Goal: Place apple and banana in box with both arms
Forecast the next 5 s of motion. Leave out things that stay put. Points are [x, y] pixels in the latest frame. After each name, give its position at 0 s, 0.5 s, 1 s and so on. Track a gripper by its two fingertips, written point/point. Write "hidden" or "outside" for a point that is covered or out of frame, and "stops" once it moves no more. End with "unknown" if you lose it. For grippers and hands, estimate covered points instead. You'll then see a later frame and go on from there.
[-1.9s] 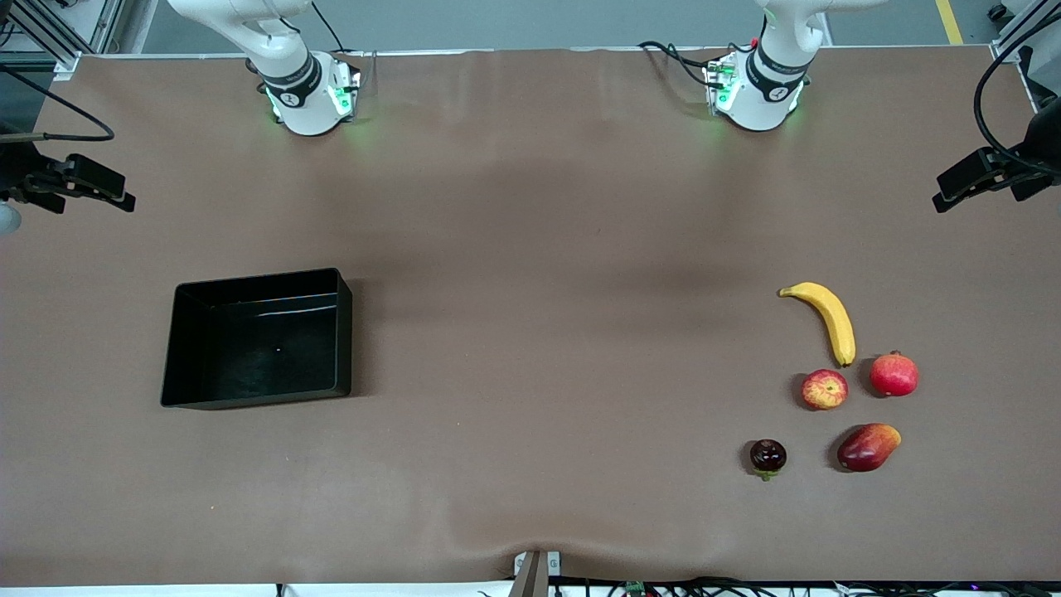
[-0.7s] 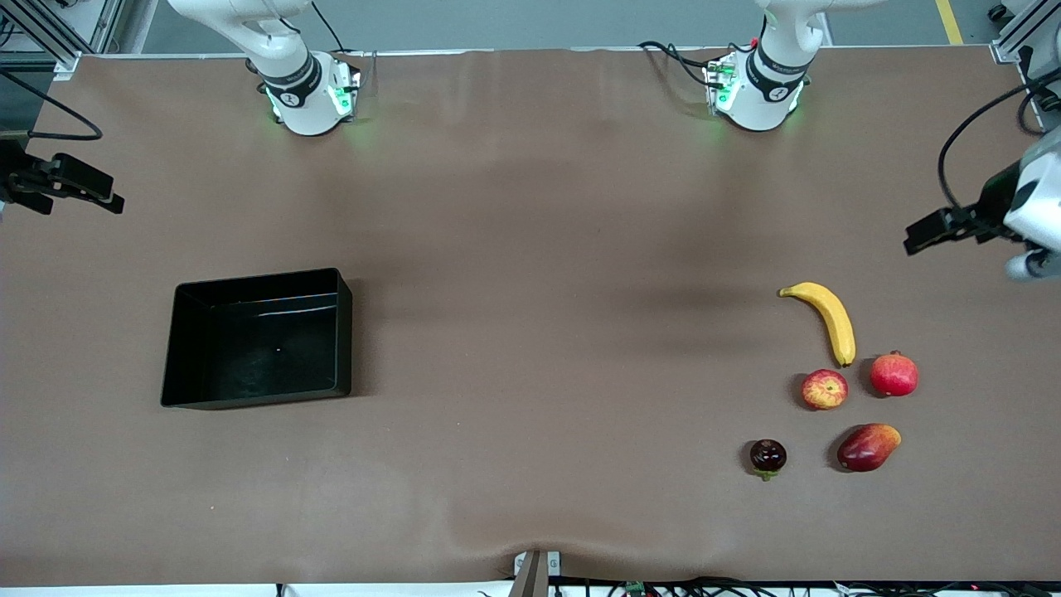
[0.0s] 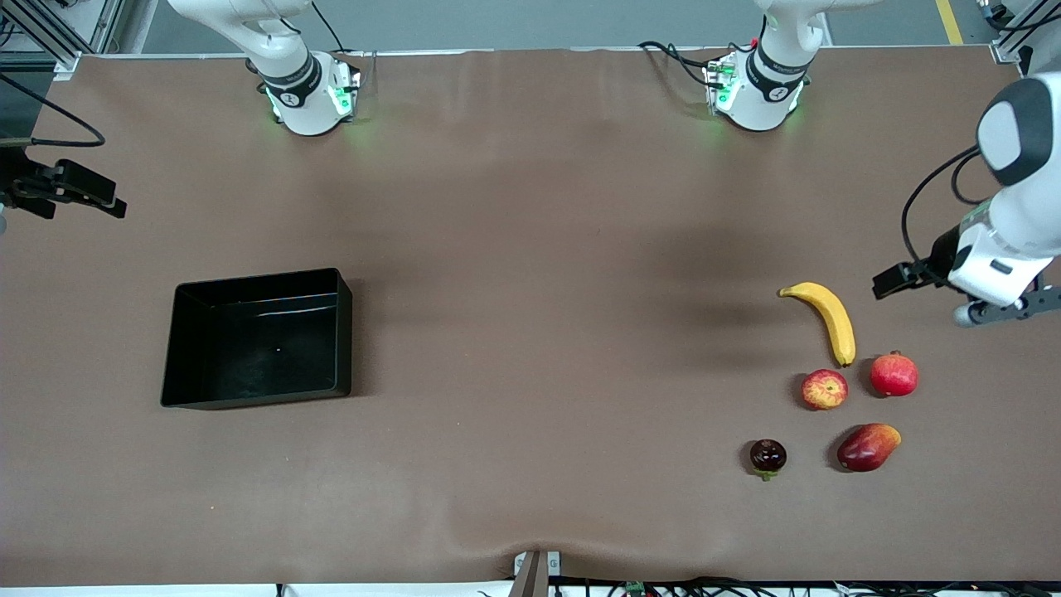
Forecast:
black box: [259, 338] [259, 338] [259, 338] [259, 338] [259, 338] [259, 338] [259, 338] [259, 338] [259, 338] [270, 341] [290, 346]
red-yellow apple: [824, 390] [824, 390] [824, 390] [824, 390] [824, 390] [823, 391] [815, 381] [788, 359] [748, 345] [729, 338] [729, 337]
robot's left gripper: [877, 296]/[931, 285] [837, 331]/[886, 323] [826, 360]/[873, 352] [815, 386]/[861, 380] [808, 391]/[853, 385] [810, 393]/[845, 388] [806, 385]/[844, 381] [766, 356]/[805, 349] [726, 346]/[764, 336] [713, 342]/[750, 331] [713, 342]/[750, 330]
robot's right gripper: [56, 212]/[122, 211] [57, 214]/[123, 213] [62, 224]/[126, 224] [79, 256]/[139, 258] [111, 297]/[165, 301] [120, 333]/[172, 330] [133, 358]/[180, 345] [145, 368]/[191, 355] [159, 361]/[188, 353] [179, 358]/[181, 358] [199, 361]/[202, 360]

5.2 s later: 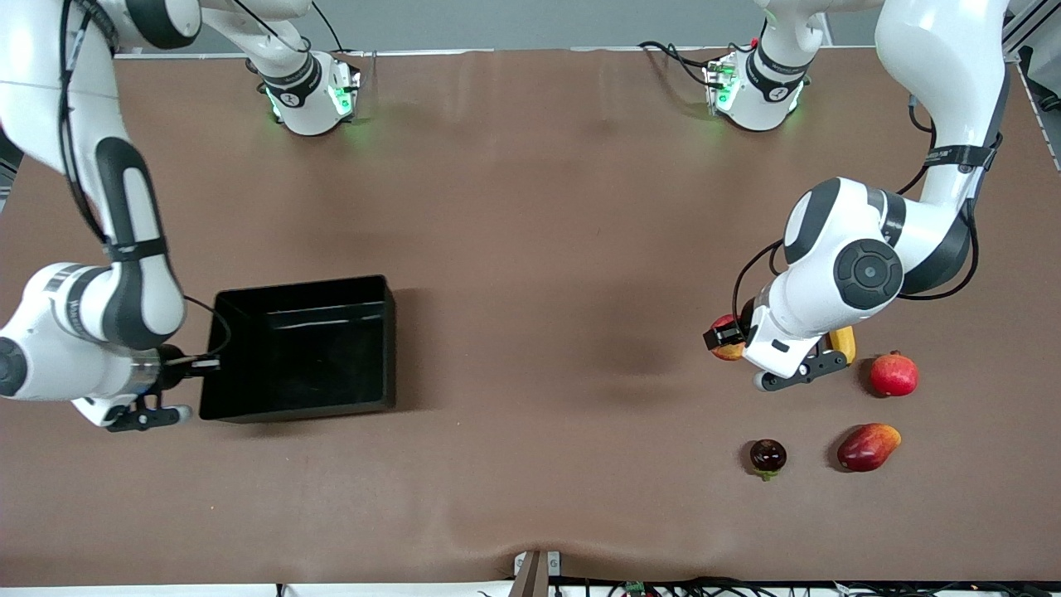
black box: [300, 348] [393, 339] [487, 320] [528, 317] [561, 313] [570, 317] stops
red-yellow apple: [729, 337] [728, 326] [715, 307] [677, 302] [636, 303] [606, 305] [613, 305] stops
robot's left gripper: [714, 342]/[751, 330] [716, 331]/[754, 320] [701, 314]/[741, 299] [662, 309]/[699, 291] [621, 312]/[655, 291] [592, 315]/[622, 294] [601, 314]/[630, 292] [605, 312]/[631, 289] [608, 320]/[636, 296] [638, 343]/[675, 311] [746, 349]/[787, 315]
robot's right gripper: [219, 367]/[222, 367] [307, 360]/[310, 359] [400, 329]/[403, 329] [444, 322]/[447, 322] [478, 315]/[480, 315] [487, 317]/[489, 318] [491, 319]/[498, 320] [477, 333]/[515, 335] [434, 336]/[482, 340] [299, 290]/[354, 298] [168, 255]/[230, 260]

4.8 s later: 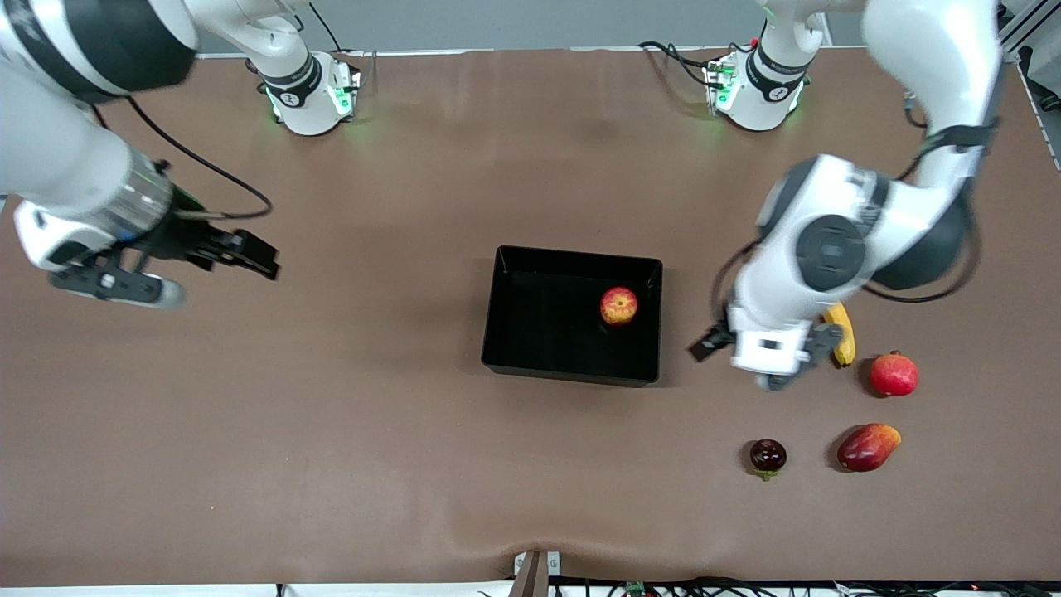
yellow banana: [827, 317] [827, 317] [827, 317] [827, 317] [827, 317] [827, 321] [776, 312] [648, 302] [581, 305] [561, 312] [548, 317]
robot's left gripper: [705, 349]/[747, 316] [783, 342]/[823, 311] [813, 337]/[852, 315] [824, 329]/[863, 312] [825, 323]/[851, 313] [830, 328]/[847, 322] [774, 318]/[793, 312] [652, 310]/[671, 303] [582, 311]/[600, 303] [560, 318]/[576, 311] [542, 325]/[566, 317]
robot's right gripper: [213, 264]/[273, 272] [95, 248]/[161, 250] [42, 228]/[111, 229] [54, 215]/[119, 213] [68, 220]/[131, 217] [60, 233]/[123, 230] [70, 231]/[132, 228] stops

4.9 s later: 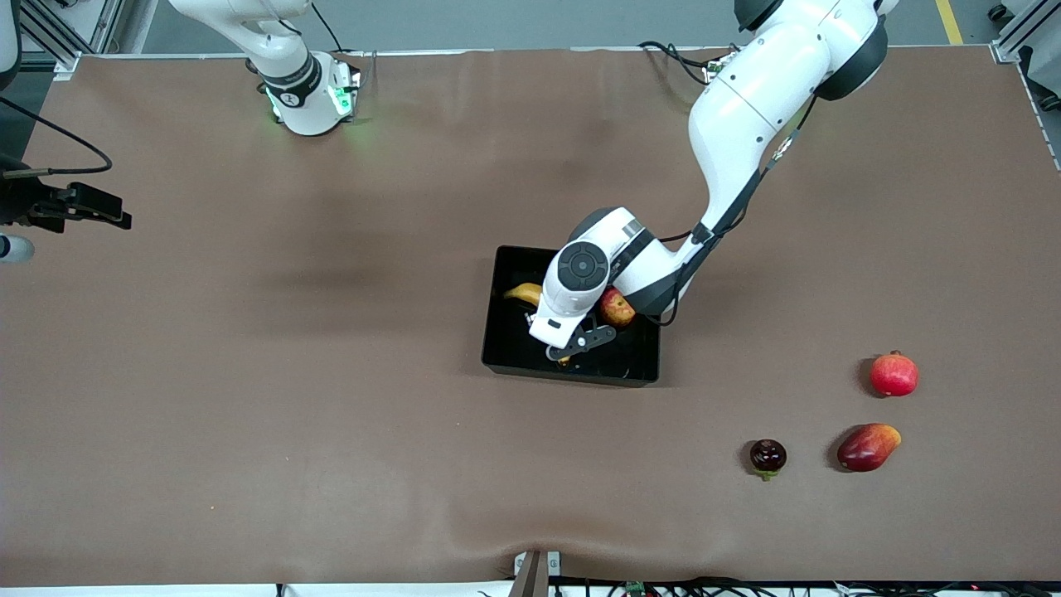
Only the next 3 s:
robot's left gripper: [546, 322]/[564, 315] [550, 348]/[591, 332] [695, 356]/[746, 328] [838, 298]/[900, 274] [909, 241]/[981, 226] [895, 179]/[965, 174] [908, 172]/[978, 167]

